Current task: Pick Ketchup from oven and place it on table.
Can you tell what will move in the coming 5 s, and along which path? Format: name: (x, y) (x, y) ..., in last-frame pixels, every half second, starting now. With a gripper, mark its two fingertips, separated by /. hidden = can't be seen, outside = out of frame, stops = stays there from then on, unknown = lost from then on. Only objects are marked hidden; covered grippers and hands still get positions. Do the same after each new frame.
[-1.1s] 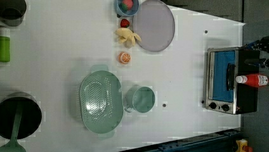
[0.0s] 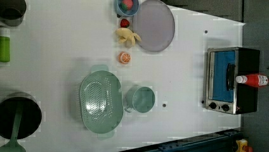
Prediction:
red ketchup bottle: (253, 80) (253, 80) (253, 81) (253, 81) (256, 80) (265, 76) (249, 70) (214, 62) (183, 79) (177, 78) (178, 76)
black robot gripper: outside outside outside outside (259, 73)/(258, 91) outside outside (206, 51)/(222, 64) (178, 70)/(191, 81) (173, 71)/(183, 83) (183, 54)/(193, 69)

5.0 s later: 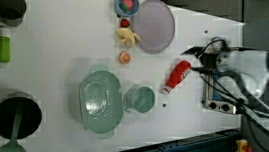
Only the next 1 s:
black robot gripper: (181, 54)/(191, 68) (208, 56)/(219, 72) (235, 58)/(247, 76)

